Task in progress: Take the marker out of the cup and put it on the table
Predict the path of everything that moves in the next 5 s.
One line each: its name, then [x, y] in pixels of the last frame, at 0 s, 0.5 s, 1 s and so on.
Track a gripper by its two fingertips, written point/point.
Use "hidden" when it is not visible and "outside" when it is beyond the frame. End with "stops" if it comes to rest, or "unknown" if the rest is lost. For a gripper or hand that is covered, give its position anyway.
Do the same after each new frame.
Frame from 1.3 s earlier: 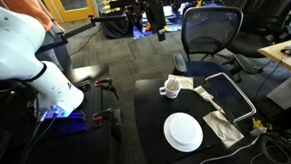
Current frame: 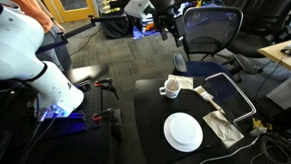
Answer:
gripper: [180, 45]/[167, 39] [179, 57]/[162, 52] [179, 57]/[162, 53] [181, 64]/[164, 62] [180, 68]/[164, 67] [181, 73]/[165, 73] [181, 76]/[166, 75] [178, 80]/[169, 79] [177, 85]/[169, 83] [177, 87]/[170, 86] [175, 86]/[172, 86]

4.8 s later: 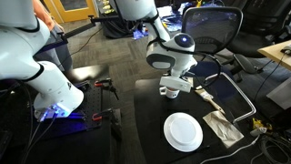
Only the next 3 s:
orange marker: [172, 86] [172, 85] [170, 81] [162, 74] [149, 77] [146, 84] [149, 89]
gripper: [176, 86]/[170, 85] [175, 86]/[173, 86] [174, 78]/[172, 77] [164, 71]/[162, 70] [148, 74]/[146, 73] [148, 82]/[146, 81] [152, 86]/[150, 85]

